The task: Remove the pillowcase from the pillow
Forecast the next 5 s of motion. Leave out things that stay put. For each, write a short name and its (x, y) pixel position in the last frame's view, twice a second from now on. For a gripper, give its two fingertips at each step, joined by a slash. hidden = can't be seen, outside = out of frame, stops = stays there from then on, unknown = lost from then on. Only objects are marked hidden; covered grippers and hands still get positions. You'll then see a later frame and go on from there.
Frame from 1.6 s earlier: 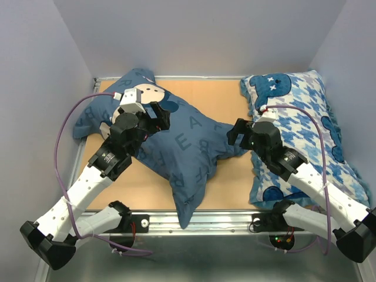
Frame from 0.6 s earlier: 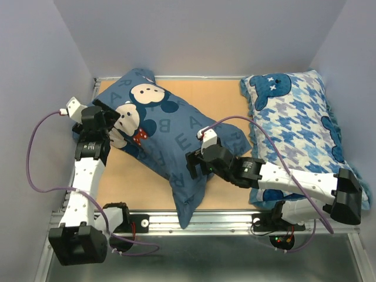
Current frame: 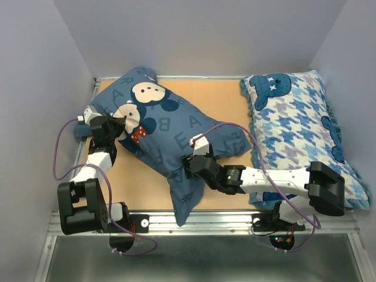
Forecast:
blue cartoon pillowcase: (163, 130) (154, 114) (145, 99) (164, 123) (154, 122) (153, 124) (150, 123) stops
robot's left gripper: (123, 119)/(123, 119) (129, 100)/(129, 100) (147, 55)/(147, 55) (180, 103)/(182, 103) (179, 110)/(187, 108) (161, 100)/(176, 98) (158, 134)/(176, 135) (165, 137)/(167, 137) (154, 124)/(158, 124) (148, 123)/(159, 122) (153, 130)/(170, 130)
robot's right gripper: (185, 163)/(200, 156) (187, 154)/(187, 154) (195, 123)/(195, 123) (195, 152)/(195, 152) (200, 121)/(206, 125) (215, 95)/(229, 100) (181, 147)/(197, 144) (194, 141)/(194, 141) (200, 138)/(201, 138) (178, 144)/(190, 141) (185, 142)/(185, 142)

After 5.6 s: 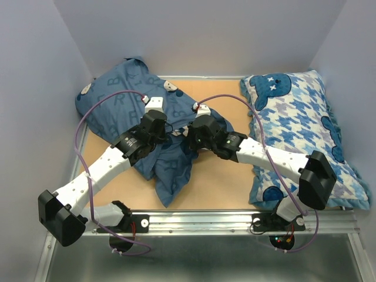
blue cartoon pillowcase: (150, 123) (150, 122) (151, 122) (151, 122) (151, 122) (153, 122) (153, 122) (154, 122) (157, 123) stops
white pillow: hidden hidden (151, 121) (154, 121) (156, 122) (159, 122) (160, 122) (161, 122) (164, 123) stops
robot's left gripper: (161, 131)/(161, 131) (159, 125)/(159, 125) (154, 121)/(155, 121) (139, 111)/(139, 111) (155, 121)/(155, 121) (168, 120)/(168, 120) (169, 118)/(169, 118) (172, 119)/(172, 119) (180, 122)/(180, 122) (180, 122)/(180, 122) (183, 123)/(183, 123)
robot's right gripper: (186, 139)/(186, 139) (188, 138)/(188, 138) (195, 146)/(195, 146) (211, 151)/(211, 151) (201, 144)/(213, 143) (192, 142)/(208, 143) (215, 157)/(215, 157) (204, 140)/(209, 141) (195, 136)/(207, 141) (207, 136)/(220, 142) (222, 147)/(222, 147)

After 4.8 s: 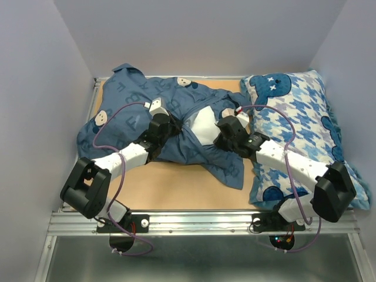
robot's left gripper: (181, 123)/(181, 123) (182, 121)/(182, 121) (179, 123)/(180, 123) (178, 125)/(194, 126) (201, 138)/(218, 143) (201, 150)/(218, 155) (207, 143)/(207, 143) (199, 124)/(199, 124) (182, 141)/(182, 141) (182, 155)/(182, 155) (186, 154)/(186, 154)
robot's right gripper: (216, 141)/(216, 141) (230, 165)/(230, 165) (217, 167)/(217, 167) (213, 164)/(213, 164) (213, 164)/(213, 164) (214, 164)/(214, 164) (215, 161)/(215, 161) (217, 157)/(217, 157) (211, 142)/(211, 142) (214, 141)/(222, 143) (205, 136)/(217, 136)

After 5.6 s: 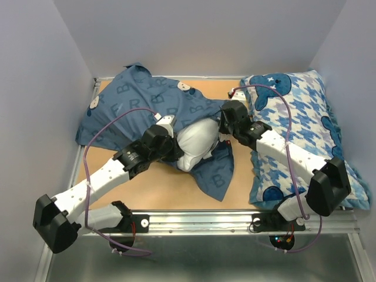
blue cartoon pillowcase: (153, 122) (155, 122) (146, 126) (135, 142) (136, 141) (137, 140) (137, 139) (136, 139) (133, 140) (132, 140) (156, 140)
white pillow: (163, 125) (166, 125) (161, 127) (153, 135) (153, 136) (153, 136) (153, 136) (152, 136) (150, 137) (150, 134) (181, 122)
robot's left gripper: (183, 153)/(183, 153) (171, 149)/(171, 149) (168, 143)/(168, 143) (173, 119)/(173, 119) (186, 130)/(186, 130) (200, 145)/(210, 145) (194, 130)/(206, 129) (183, 128)/(191, 128) (183, 134)/(183, 134) (183, 129)/(183, 129) (160, 114)/(160, 114)
robot's right gripper: (220, 123)/(223, 123) (234, 119)/(235, 120) (209, 118)/(209, 118) (202, 119)/(211, 124) (213, 102)/(224, 108) (210, 127)/(220, 134) (209, 125)/(219, 131) (202, 129)/(211, 134) (192, 136)/(200, 140) (196, 126)/(196, 126) (223, 101)/(224, 101)

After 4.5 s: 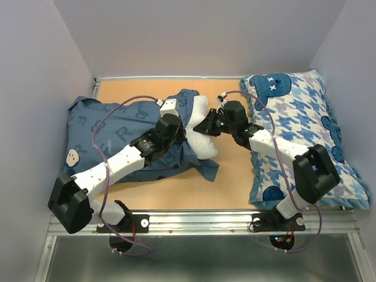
blue cartoon pillowcase: (130, 140) (156, 140) (166, 136) (173, 125) (174, 122) (171, 122) (164, 120) (144, 116) (132, 110) (142, 101) (138, 94)
white pillow: (147, 135) (180, 123) (189, 110) (193, 102) (194, 100) (193, 101) (190, 104) (177, 107) (168, 110) (170, 115) (170, 105)
robot's left gripper: (184, 130)/(184, 130) (161, 114)/(161, 114) (155, 108)/(170, 105) (169, 129)/(187, 132) (196, 147)/(215, 147) (202, 136)/(202, 136) (166, 143)/(166, 143) (134, 125)/(134, 125) (121, 81)/(121, 81) (162, 91)/(162, 91) (155, 87)/(174, 87)
robot's right gripper: (195, 128)/(195, 129) (222, 101)/(223, 102) (226, 80)/(227, 80) (225, 69)/(227, 69) (225, 70)/(227, 70) (227, 71)/(228, 71) (230, 71)/(232, 72) (229, 77)/(231, 78) (225, 107)/(227, 108) (202, 133)/(203, 133) (208, 114)/(209, 115)

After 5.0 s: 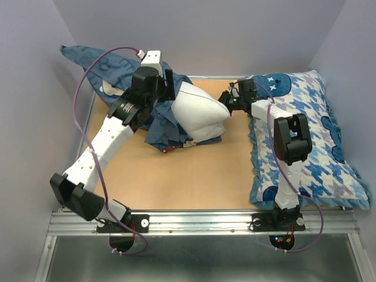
blue cartoon pillowcase: (138, 94) (142, 91) (136, 89) (140, 94) (146, 100) (149, 103) (149, 103) (143, 112) (148, 120) (153, 119) (147, 115)
white pillow: (170, 104) (172, 101) (167, 99) (166, 110) (165, 122) (165, 129) (165, 128) (174, 122) (182, 127) (183, 126) (178, 120)
robot's left gripper: (155, 87)/(173, 87) (153, 129)/(171, 128) (170, 127)/(184, 127) (173, 113)/(173, 113) (168, 117)/(168, 117) (180, 115)/(180, 115) (181, 115)/(181, 115) (162, 107)/(162, 107) (160, 108)/(173, 106) (174, 139)/(191, 139) (156, 133)/(156, 133)
robot's right gripper: (208, 113)/(209, 114) (207, 110)/(209, 114) (205, 105)/(210, 112) (206, 105)/(210, 110) (217, 101)/(226, 110) (177, 137)/(192, 135) (174, 154)/(184, 150) (207, 137)/(207, 137) (226, 137)/(226, 137) (224, 136)/(224, 136) (227, 125)/(227, 125)

